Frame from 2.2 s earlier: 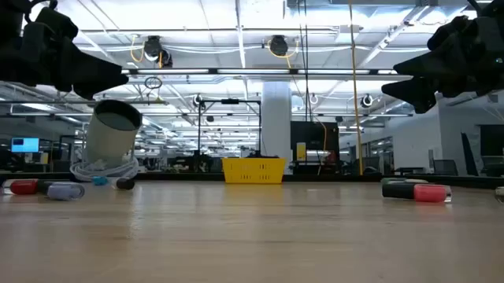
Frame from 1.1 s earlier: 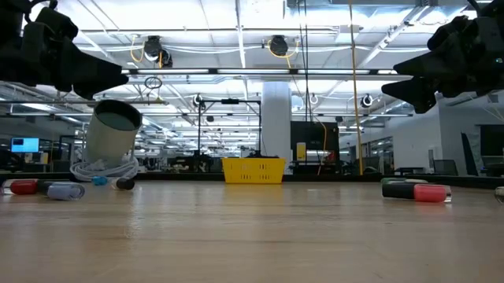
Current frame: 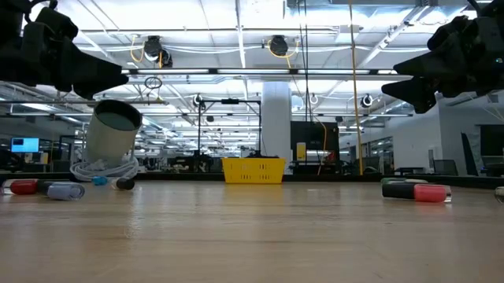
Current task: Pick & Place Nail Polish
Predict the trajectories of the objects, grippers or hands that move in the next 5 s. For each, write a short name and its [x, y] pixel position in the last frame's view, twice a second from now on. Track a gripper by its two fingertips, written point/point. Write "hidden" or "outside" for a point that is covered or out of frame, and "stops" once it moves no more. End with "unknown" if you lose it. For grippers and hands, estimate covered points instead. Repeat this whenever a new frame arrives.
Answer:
robot's right gripper: [396, 92]/[384, 107] [396, 92]/[384, 107] [396, 92]/[384, 107] [396, 92]/[384, 107] [396, 92]/[384, 107] [396, 92]/[384, 107] [396, 92]/[384, 107] [391, 61]/[381, 80] [384, 51]/[382, 66] [379, 117]/[387, 110] [387, 161]/[396, 159]

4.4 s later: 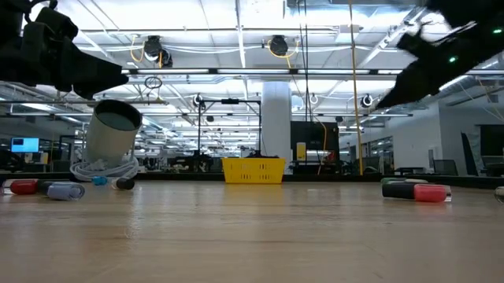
green nail polish bottle: [396, 183] [396, 183] [395, 183] [391, 183] [390, 183] [389, 183] [388, 183] [386, 183] [386, 183] [369, 163] [351, 117]
beige nail polish bottle: [413, 185] [413, 185] [413, 185] [413, 185] [414, 185] [418, 185] [423, 185] stops
robot's right gripper: [378, 104]/[385, 100] [386, 159]/[394, 156] [392, 173]/[404, 171] [384, 168]/[394, 173] [394, 174]/[391, 172] [393, 171]/[389, 173] [390, 173]/[389, 173] [394, 184]/[394, 183] [393, 183]/[393, 183] [368, 159]/[368, 159] [348, 108]/[347, 109]

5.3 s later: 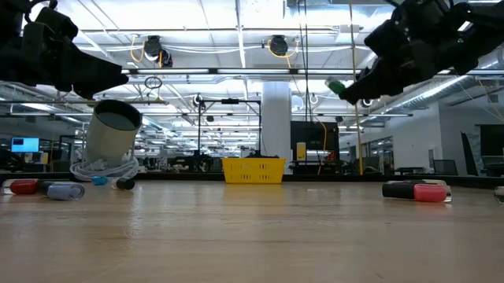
green nail polish bottle: [340, 90] [340, 73] [333, 80] [312, 86] [305, 79] [311, 79] [313, 76] [310, 67] stops
robot's left gripper: [131, 79]/[124, 71] [132, 68]/[125, 58] [132, 56]/[126, 40] [163, 70]/[162, 54] [234, 70]/[242, 53] [301, 70]/[312, 51] [300, 63]/[311, 47] [299, 70]/[310, 54] [303, 73]/[314, 56] stops
robot's right gripper: [343, 89]/[341, 90] [343, 71]/[340, 72] [335, 88]/[334, 89] [312, 90]/[311, 90] [307, 86]/[307, 83] [313, 84]/[313, 80] [316, 80]/[316, 77] [312, 70]/[313, 67] stops

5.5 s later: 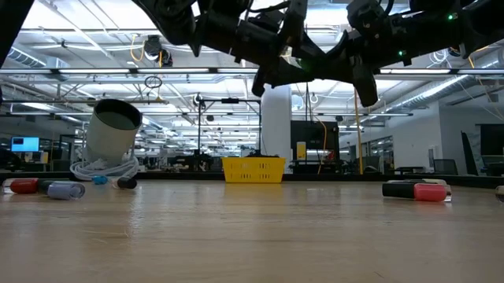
green nail polish bottle: [310, 66] [309, 68] [308, 69] [269, 88] [256, 126] [254, 150] [261, 166] [262, 176] [261, 181] stops
robot's left gripper: [315, 77]/[328, 60] [315, 74]/[324, 62] [312, 73]/[315, 70] [269, 84]/[272, 82] [255, 129]/[258, 127] [259, 151]/[261, 150] [259, 152]/[268, 147] [267, 156]/[275, 151] [255, 165]/[265, 162] [270, 150]/[279, 148] [261, 152]/[274, 149]
robot's right gripper: [313, 71]/[313, 67] [313, 72]/[313, 68] [312, 74]/[315, 68] [328, 54]/[334, 53] [334, 54]/[340, 53] stops

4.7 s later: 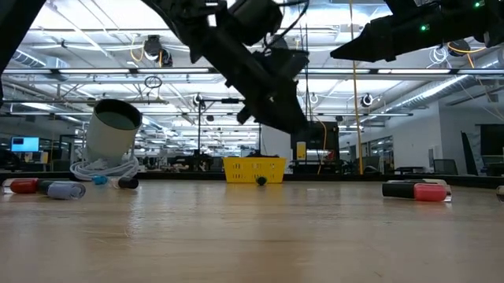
green nail polish bottle: [261, 181] [261, 181] [261, 181] [260, 181] [260, 180] [258, 170] [252, 146] [250, 153] hidden hidden hidden
robot's left gripper: [299, 133]/[307, 129] [255, 161]/[276, 156] [251, 183]/[272, 183] [246, 185]/[258, 186] [252, 186]/[255, 187] [263, 154]/[266, 154] [249, 139]/[251, 139] [245, 153]/[251, 153] [250, 147]/[256, 147] [293, 91]/[298, 88] [279, 69]/[283, 66]
robot's right gripper: [334, 54]/[340, 53] [334, 52]/[340, 52] [334, 51]/[340, 51] [334, 52]/[340, 52] [334, 54]/[340, 53] [334, 54]/[340, 54] [334, 54]/[340, 54] [334, 55]/[341, 55] [338, 74]/[343, 72] [398, 129]/[395, 132] [411, 164]/[409, 163]

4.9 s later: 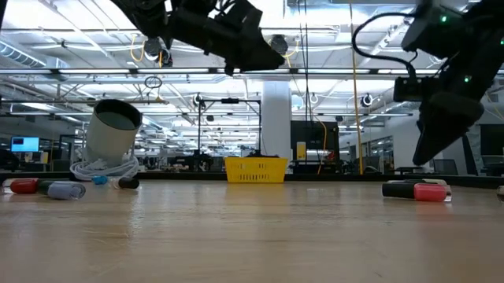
beige nail polish bottle: [425, 185] [431, 185] [420, 164] [383, 111] [346, 58] [330, 38] [330, 40] stops
robot's left gripper: [280, 67]/[284, 63] [278, 74]/[282, 71] [277, 78]/[281, 74] [278, 76]/[282, 73] [309, 52]/[312, 46] [313, 52]/[317, 46] [312, 57]/[320, 42] [326, 60]/[337, 41] [342, 58]/[355, 40] [344, 53]/[351, 44] [345, 51]/[349, 47]
robot's right gripper: [414, 158]/[414, 158] [416, 189]/[412, 184] [422, 192]/[421, 191] [365, 138]/[364, 139] [324, 23]/[323, 25] [322, 21]/[321, 24] [322, 21]/[321, 24] [322, 22]/[321, 24] [322, 23]/[321, 26] stops

